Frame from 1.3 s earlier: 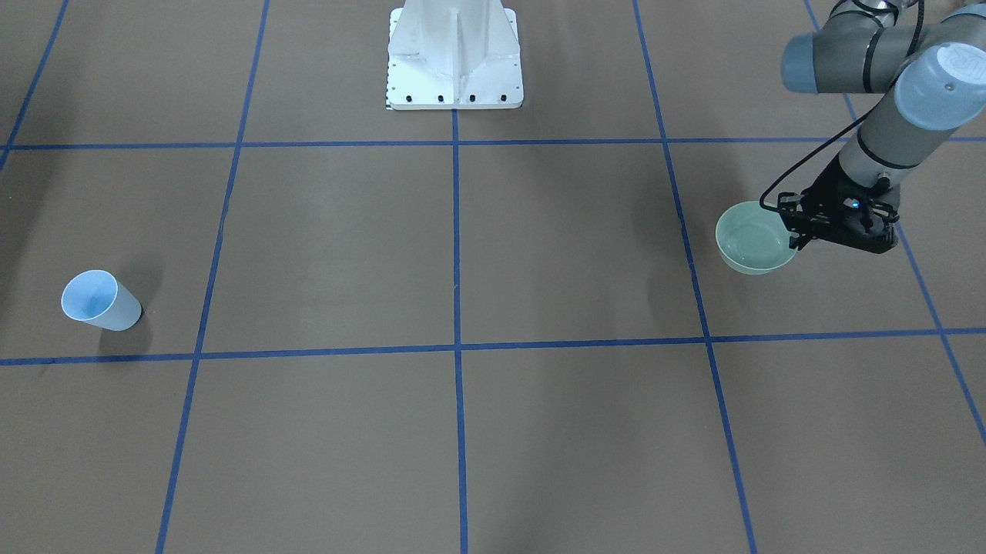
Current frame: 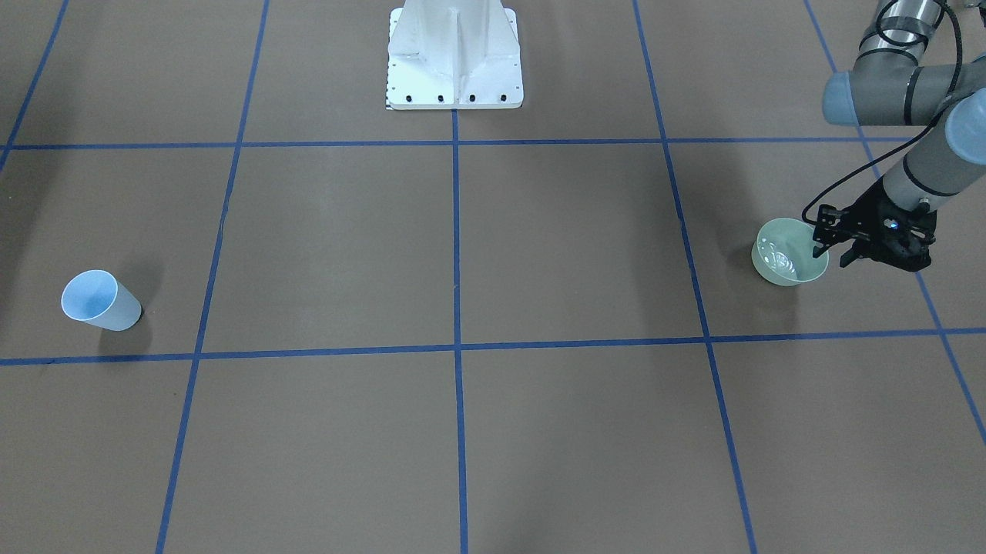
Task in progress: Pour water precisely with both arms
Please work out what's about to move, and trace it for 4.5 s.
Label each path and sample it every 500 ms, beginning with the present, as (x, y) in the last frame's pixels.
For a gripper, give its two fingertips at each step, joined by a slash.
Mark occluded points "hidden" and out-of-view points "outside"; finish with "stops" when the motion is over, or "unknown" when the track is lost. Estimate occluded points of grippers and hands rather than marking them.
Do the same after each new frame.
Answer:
robot's left gripper: (834, 261)/(819, 256) (914, 266)/(857, 249) outside outside outside outside outside outside outside outside

